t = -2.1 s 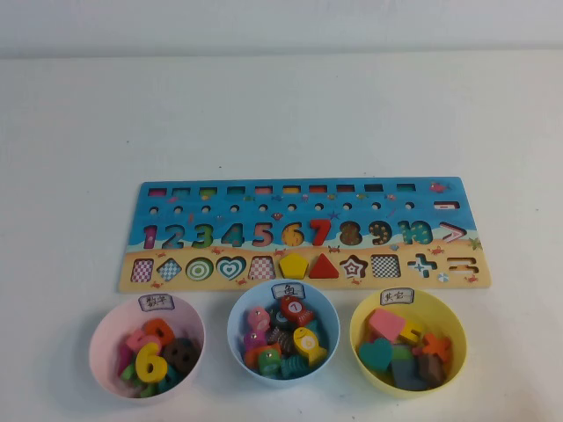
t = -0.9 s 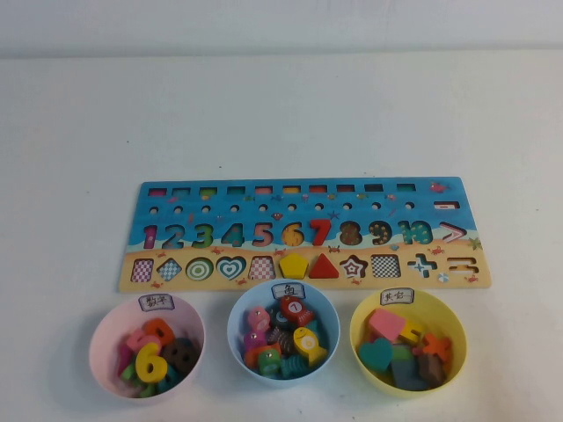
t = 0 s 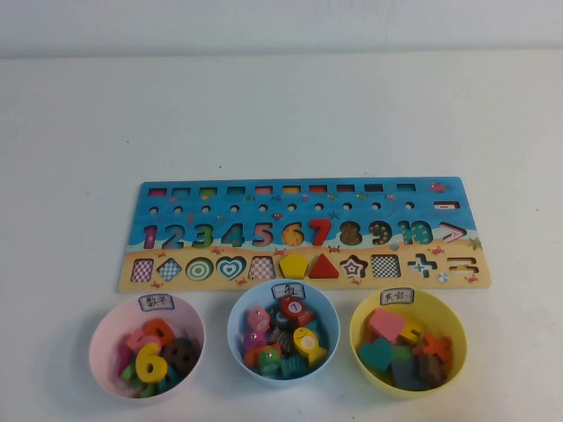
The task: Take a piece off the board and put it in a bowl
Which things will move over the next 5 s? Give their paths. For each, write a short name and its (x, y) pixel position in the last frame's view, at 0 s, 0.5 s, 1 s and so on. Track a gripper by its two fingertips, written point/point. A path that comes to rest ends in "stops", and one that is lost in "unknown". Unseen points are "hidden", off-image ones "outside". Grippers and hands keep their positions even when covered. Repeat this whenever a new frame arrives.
robot's right gripper: outside (522, 279)/(522, 279) (390, 227)/(390, 227) (322, 226)/(349, 224) (309, 214)/(338, 214) (305, 211)/(334, 210) (299, 213)/(328, 211) (299, 210)/(329, 207) (305, 208)/(335, 207) (304, 220)/(334, 219) (306, 224)/(335, 223)

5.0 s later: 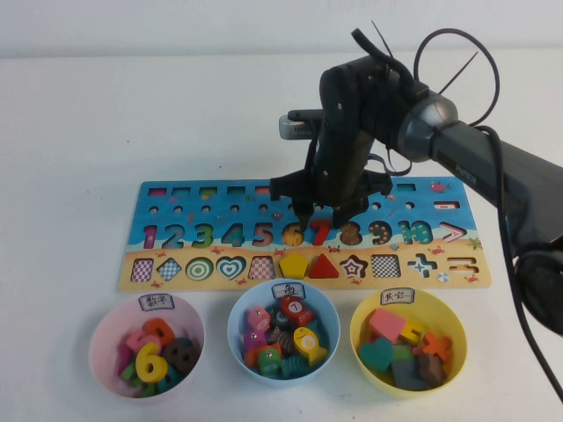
red number 7 piece: (320, 231) (320, 231) (321, 231) (284, 273) (247, 316) (213, 346) (185, 358) (174, 363) (179, 367) (175, 361) (175, 361)
yellow number 6 piece: (150, 363) (150, 363) (150, 363) (150, 363) (150, 363) (150, 363) (150, 363) (150, 363) (140, 381) stops
robot's right gripper: (306, 224)/(335, 223) (311, 224)/(330, 223) (312, 222)/(330, 221) (302, 189)/(320, 187) (270, 269)/(291, 261) (173, 333)/(195, 321) (159, 349)/(180, 337) (157, 349)/(177, 337) (156, 359)/(188, 340) (133, 341)/(167, 323) (175, 331)/(175, 331)

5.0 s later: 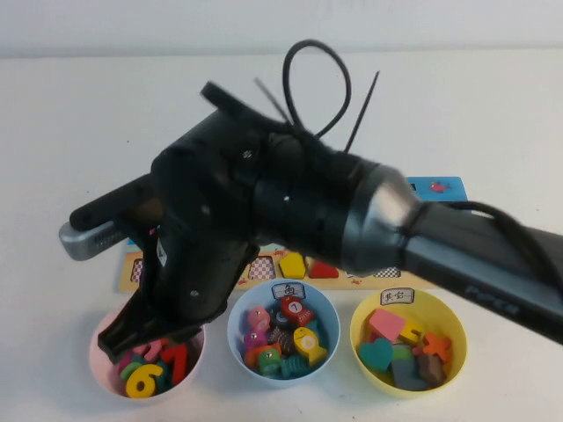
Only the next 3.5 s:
robot's right gripper: (173, 335)/(174, 334) (290, 342)/(290, 342) outside (463, 398)/(463, 398) outside outside outside outside

